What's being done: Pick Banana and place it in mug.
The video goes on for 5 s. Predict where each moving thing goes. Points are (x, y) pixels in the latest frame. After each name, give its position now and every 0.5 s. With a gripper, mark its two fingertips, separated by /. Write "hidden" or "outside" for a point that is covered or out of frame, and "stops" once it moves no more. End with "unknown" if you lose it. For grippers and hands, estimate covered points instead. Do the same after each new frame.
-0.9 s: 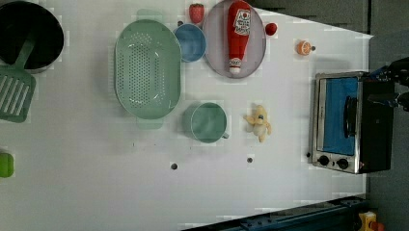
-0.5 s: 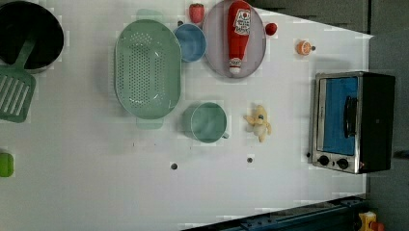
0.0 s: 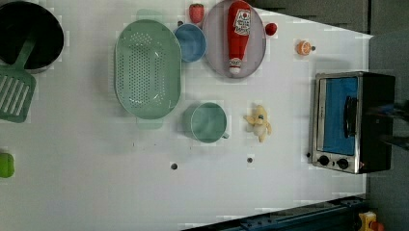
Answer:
yellow peeled banana toy: (259, 123) (259, 123) (259, 123) (259, 123) (259, 117) (288, 119) (321, 116) (273, 134) (231, 137) (211, 128) (204, 126)
black robot gripper: (367, 112)/(381, 138) (285, 123)/(306, 137) (263, 121)/(283, 131) (253, 123)/(270, 130) (252, 118)/(263, 122) (279, 120)/(288, 122) (309, 118)/(320, 120) (261, 133)/(270, 136) (221, 135)/(228, 138) (215, 124)/(233, 139) (249, 118)/(269, 140)

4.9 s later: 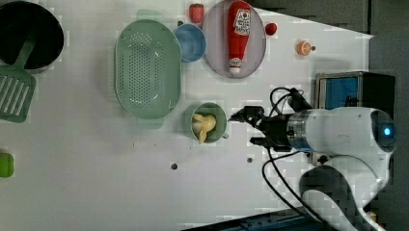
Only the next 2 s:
black robot gripper: (228, 119)/(250, 140) (313, 112)/(332, 140) (383, 110)/(397, 142) (392, 118)/(405, 150) (376, 121)/(396, 149)

